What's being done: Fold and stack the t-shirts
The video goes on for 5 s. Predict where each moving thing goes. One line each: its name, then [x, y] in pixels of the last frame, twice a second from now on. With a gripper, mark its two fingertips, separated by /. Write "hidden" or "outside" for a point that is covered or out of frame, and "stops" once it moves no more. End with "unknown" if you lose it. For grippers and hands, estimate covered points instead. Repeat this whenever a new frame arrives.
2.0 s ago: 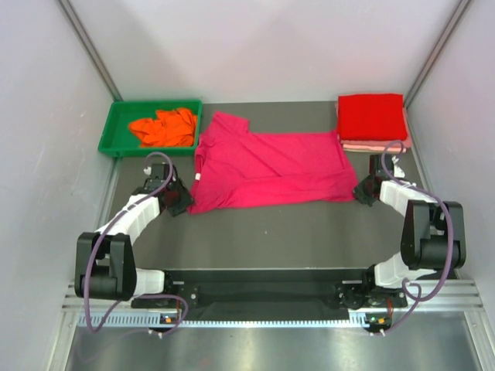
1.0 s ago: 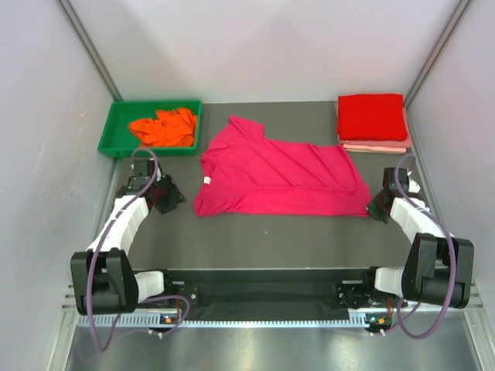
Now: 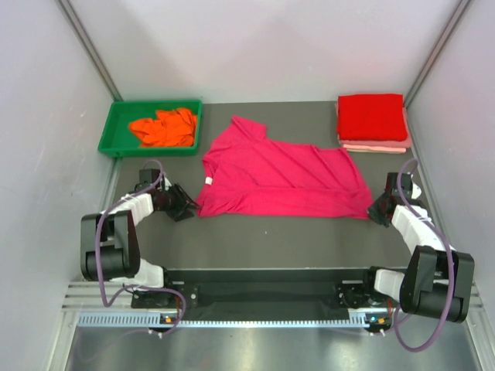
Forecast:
pink t-shirt: [278, 177] [278, 177] [277, 182] [276, 188] stops
robot's left gripper: [194, 214]/[200, 207] [199, 210]/[199, 210] [187, 209]/[187, 209] [180, 223]/[180, 223] [171, 212]/[177, 208] [193, 196]/[198, 193] [213, 173]/[218, 172] [214, 179]/[219, 178] [219, 173]/[219, 173] [222, 171]/[222, 171] [230, 164]/[230, 164]
robot's right gripper: [372, 217]/[372, 217] [372, 218]/[372, 218] [370, 224]/[370, 224] [371, 229]/[371, 229] [373, 231]/[378, 236] [326, 177]/[336, 181] [248, 170]/[255, 168] [238, 185]/[244, 183] [238, 187]/[242, 186] [240, 187]/[240, 187] [249, 188]/[249, 188]

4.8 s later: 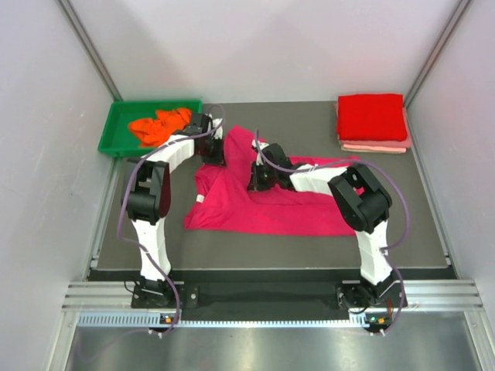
robot's left gripper: [226, 166]/[226, 166] [235, 162]/[235, 162] [235, 162]/[236, 162] [217, 169]/[220, 169] [207, 213]/[209, 213] [193, 216]/[196, 215] [190, 217]/[194, 216] [190, 180]/[198, 180] [215, 122]/[224, 121] [226, 127]/[235, 127] [234, 125]/[237, 125]
robot's right gripper: [248, 189]/[248, 189] [251, 184]/[251, 184] [255, 181]/[255, 181] [280, 192]/[280, 192] [326, 215]/[326, 215] [344, 221]/[344, 221] [348, 227]/[348, 227] [348, 212]/[350, 213] [353, 167]/[358, 169] [347, 165]/[352, 167] [349, 165]/[355, 167]

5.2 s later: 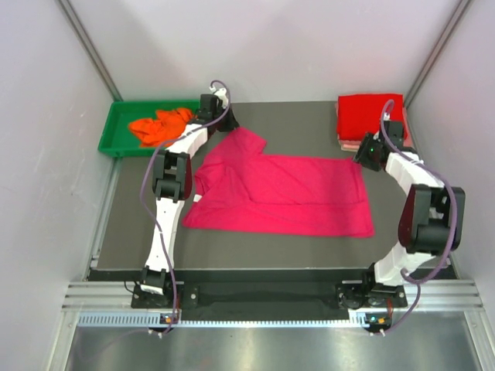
pink t-shirt: [276, 192] [276, 190] [276, 189] [277, 189] [277, 189] [277, 183] [276, 182] [277, 183] [278, 184] [277, 185] [277, 188]
robot's left gripper: [239, 126]/[239, 126] [242, 116]/[242, 116] [242, 113]/[242, 113] [241, 113]/[241, 113] [241, 113]/[241, 113] [236, 95]/[236, 95] [231, 103]/[231, 103] [240, 111]/[240, 111] [235, 123]/[235, 123] [226, 128]/[226, 128] [218, 136]/[218, 136]
robot's right gripper: [354, 160]/[363, 164] [355, 163]/[364, 167] [354, 159]/[358, 161] [359, 159]/[361, 160] [360, 158]/[360, 158] [362, 156]/[362, 156] [364, 152]/[364, 152] [368, 147]/[368, 147] [367, 151]/[367, 151] [367, 154]/[367, 154] [368, 163]/[368, 163]

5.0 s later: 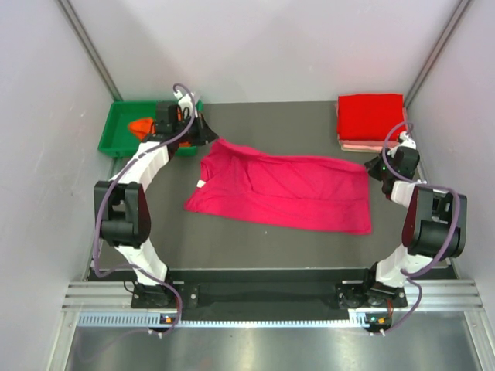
robot's left gripper: [218, 137]/[218, 137] [214, 156]/[214, 156] [209, 167]/[209, 167] [210, 187]/[210, 187] [207, 186]/[207, 186] [205, 191]/[205, 191] [208, 198]/[208, 198] [209, 206]/[209, 206] [205, 186]/[210, 185] [201, 156]/[201, 156] [207, 157]/[207, 157]
robot's right gripper: [367, 164]/[367, 164] [371, 166]/[371, 166] [372, 175]/[372, 175] [370, 185]/[370, 185] [369, 193]/[369, 193] [372, 195]/[372, 195] [372, 190]/[374, 192] [366, 199]/[368, 200] [328, 176]/[332, 178] [247, 194]/[254, 198] [231, 196]/[236, 200]

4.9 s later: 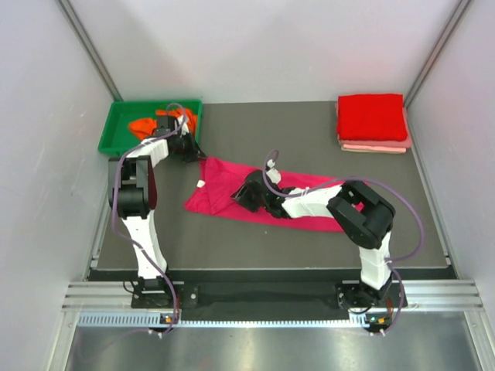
robot's left gripper: [206, 157]/[206, 157] [207, 157]/[207, 157] [205, 156]/[205, 156] [202, 147]/[203, 146] [215, 145]/[216, 145] [209, 160]/[209, 160] [206, 159]/[208, 158] [209, 192]/[213, 191] [210, 208]/[216, 206] [212, 210]/[217, 208] [209, 212]/[215, 211]
robot's right gripper: [232, 196]/[238, 201] [230, 195]/[236, 200] [234, 197]/[234, 197] [230, 190]/[234, 193] [241, 178]/[247, 177] [240, 180]/[246, 177] [239, 182]/[245, 179] [240, 185]/[245, 180] [238, 189]/[244, 185] [239, 184]/[240, 184] [240, 186]/[240, 186]

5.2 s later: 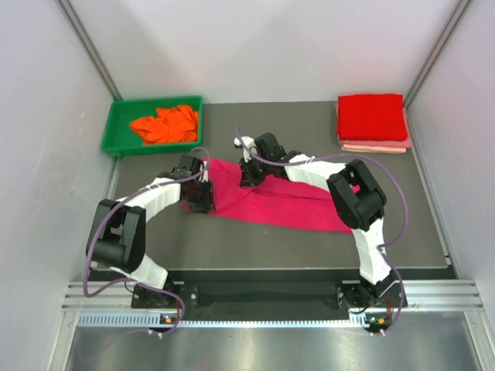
robot's left gripper: [208, 212]/[215, 211] [217, 212]/[217, 212] [220, 210]/[220, 210] [220, 210]/[220, 210] [220, 205]/[220, 205] [218, 203]/[218, 203] [215, 194]/[215, 194] [213, 188]/[214, 188] [221, 183]/[223, 183] [217, 200]/[219, 200] [207, 156]/[208, 156]
robot's right gripper: [240, 185]/[240, 185] [244, 190]/[244, 190] [249, 189]/[249, 189] [250, 190]/[251, 190] [250, 189]/[251, 188] [249, 184]/[249, 184] [252, 180]/[252, 180] [252, 179]/[254, 178] [250, 173]/[250, 173] [250, 191]/[250, 191] [251, 189]/[251, 189]

